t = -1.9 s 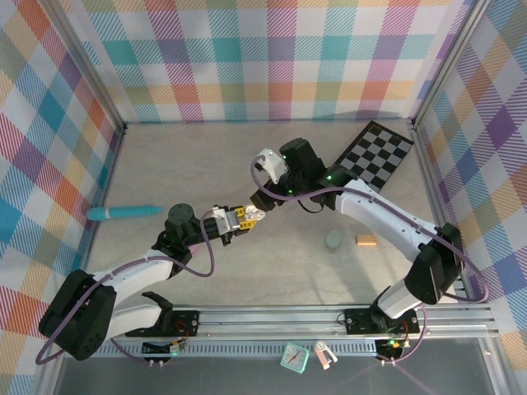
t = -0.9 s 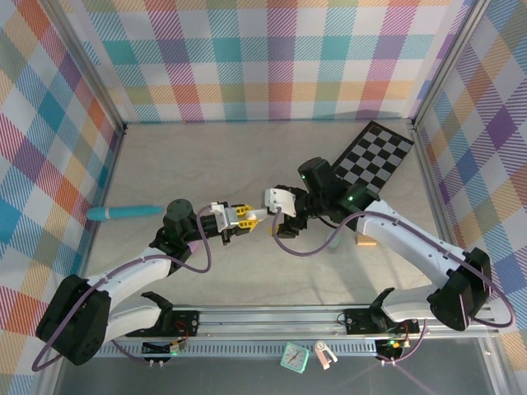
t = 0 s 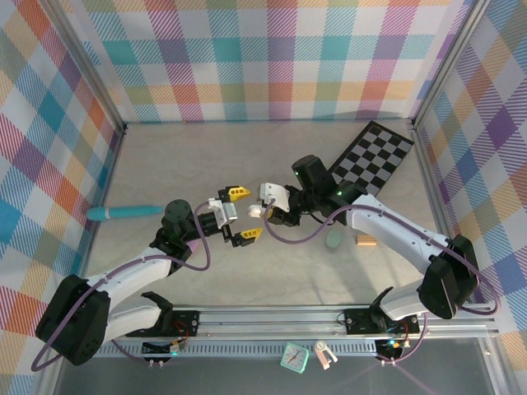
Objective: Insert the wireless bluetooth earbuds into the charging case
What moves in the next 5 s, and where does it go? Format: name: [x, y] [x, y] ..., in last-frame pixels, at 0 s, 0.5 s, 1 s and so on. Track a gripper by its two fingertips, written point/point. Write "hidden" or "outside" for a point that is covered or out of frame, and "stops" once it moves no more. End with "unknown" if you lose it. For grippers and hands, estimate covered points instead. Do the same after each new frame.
white charging case: [257, 211] [263, 184] [254, 180] stops
pink charging case: [191, 245] [191, 245] [191, 245] [191, 245] [191, 245] [191, 245] [193, 249] [214, 243] [235, 238] hidden hidden
robot's left gripper: [252, 196]/[262, 227] [233, 194]/[252, 219] [202, 201]/[230, 209] [191, 214]/[221, 219] [185, 229]/[209, 242] [187, 239]/[201, 247] [190, 244]/[200, 250] [236, 230]/[245, 237] [236, 222]/[254, 237] [234, 220]/[253, 233] [234, 228]/[251, 239]
robot's right gripper: [265, 216]/[265, 210] [264, 194]/[268, 192] [252, 190]/[257, 190] [252, 187]/[269, 183] [262, 188]/[281, 182] [265, 190]/[284, 184] [268, 191]/[288, 186] [304, 187]/[326, 186] [311, 191]/[333, 190] [308, 194]/[329, 194] [306, 191]/[327, 192]

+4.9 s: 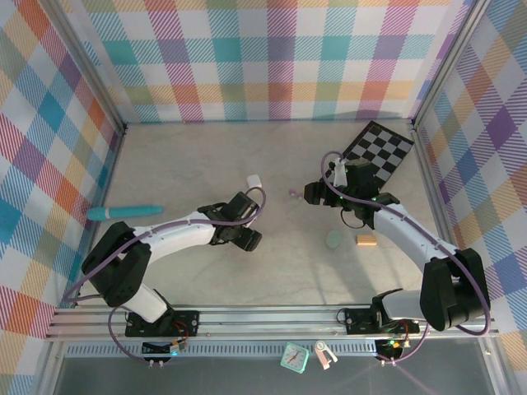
pink charging case: hidden hidden hidden [268, 214] [271, 214] [273, 214] [274, 214] [275, 214] [274, 213] [273, 202] [268, 189]
robot's left gripper: [235, 227]/[253, 239] [233, 230]/[248, 239] [237, 234]/[246, 240] [253, 215]/[260, 223] [267, 212]/[272, 220] [268, 213]/[273, 222] [268, 211]/[273, 220] [271, 211]/[275, 219] [270, 210]/[275, 218] [250, 190]/[271, 214] [256, 184]/[274, 207]
robot's right gripper: [307, 191]/[327, 192] [306, 192]/[327, 192] [306, 192]/[327, 193] [294, 196]/[307, 199] [280, 205]/[288, 211] [276, 210]/[279, 213] [276, 209]/[278, 212] [274, 206]/[279, 211] [273, 208]/[276, 211] [275, 194]/[276, 197] [273, 181]/[273, 185]

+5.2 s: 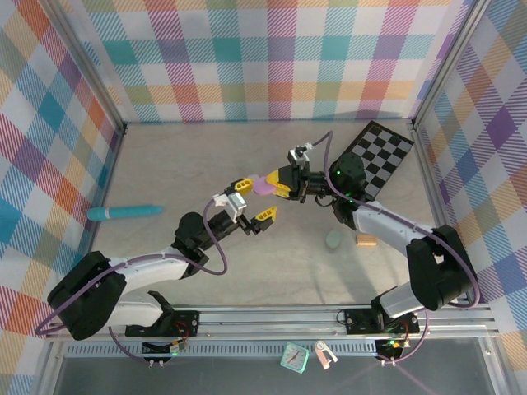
pink charging case: [264, 186] [264, 186] [263, 186] [264, 191] [267, 196] [268, 201] [267, 200] [266, 199] [263, 198] stops
robot's left gripper: [258, 182]/[274, 205] [258, 182]/[269, 200] [260, 185]/[266, 195] [261, 189]/[265, 198] [264, 200]/[267, 209] [266, 201]/[268, 210] [266, 201]/[268, 210] [265, 203]/[267, 213] [262, 200]/[265, 209] [256, 200]/[259, 209] [255, 201]/[259, 210]
robot's right gripper: [267, 180]/[267, 184] [265, 180]/[265, 184] [265, 181]/[265, 185] [270, 174]/[272, 184] [270, 208]/[276, 184] [271, 208]/[279, 181] [271, 200]/[283, 174] [272, 190]/[286, 167] [277, 195]/[287, 169] [298, 168]/[313, 165] [287, 170]/[302, 174]

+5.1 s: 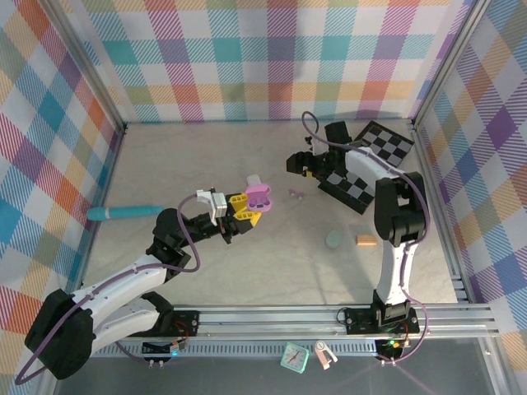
robot's right gripper: [286, 170]/[301, 175] [279, 181]/[295, 184] [279, 187]/[293, 189] [281, 191]/[291, 192] [283, 193]/[291, 194] [286, 194]/[290, 194] [289, 197]/[292, 197] [295, 201]/[299, 202] [301, 192]/[305, 193] [280, 193]/[284, 193] [259, 193]/[263, 193]

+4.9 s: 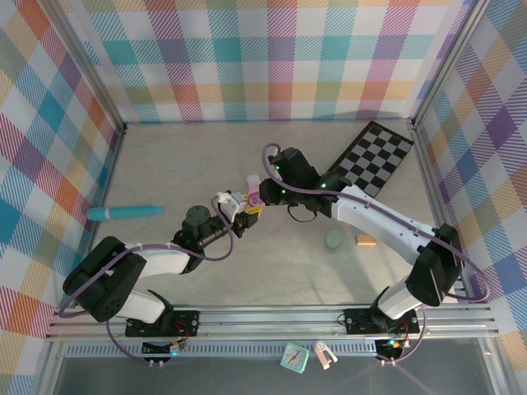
pink charging case: [257, 196] [258, 196] hidden [252, 193] [250, 194] [250, 196] [250, 197] [249, 197] [220, 184] [212, 179] [213, 181]
pink earbud: hidden hidden hidden [250, 198] [248, 200] [248, 201] [248, 202] [247, 203] [217, 188] [210, 185] [211, 186]
robot's left gripper: [253, 199]/[259, 206] [254, 198]/[260, 204] [254, 198]/[260, 204] [247, 196]/[253, 202] [245, 197]/[251, 204] [246, 200]/[251, 207] [246, 201]/[251, 208] [245, 201]/[251, 208] [217, 190]/[225, 194] [208, 185]/[217, 189] [210, 187]/[218, 191]
robot's right gripper: [262, 192]/[266, 191] [255, 196]/[259, 196] [249, 198]/[259, 197] [274, 195]/[288, 194] [303, 192]/[315, 196] [297, 196]/[308, 202] [294, 192]/[303, 198] [292, 186]/[303, 190] [295, 197]/[305, 194] [293, 194]/[301, 189] [294, 195]/[302, 189]

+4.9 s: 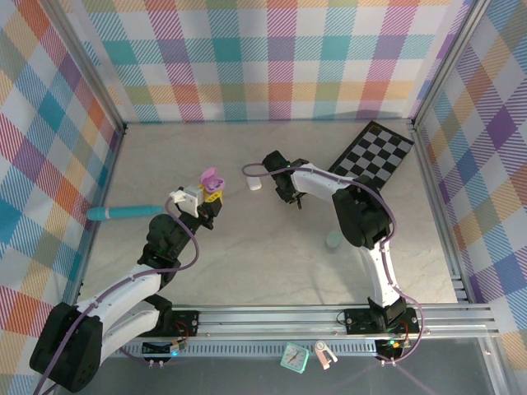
pink charging case: [212, 180] [213, 182] [215, 182] [221, 183] [242, 187] [261, 191] stops
pink earbud: [211, 186] [212, 188] [213, 188] [219, 189] [240, 192] [257, 196] [259, 197] [259, 197] [259, 195] [259, 196] hidden
robot's left gripper: [210, 187]/[218, 190] [211, 188]/[219, 192] [212, 188]/[220, 192] [214, 189]/[222, 193] [235, 193]/[241, 199] [259, 194]/[263, 202] [261, 196]/[264, 204] [261, 196]/[264, 204] [261, 194]/[264, 202] stops
robot's right gripper: [294, 194]/[302, 189] [296, 197]/[303, 191] [299, 196]/[304, 192] [299, 194]/[303, 191] [294, 189]/[298, 187] [272, 192]/[276, 191] [269, 194]/[273, 192] [267, 195]/[273, 193] [267, 194]/[284, 186] [261, 168]/[283, 163] [261, 178]/[283, 173]

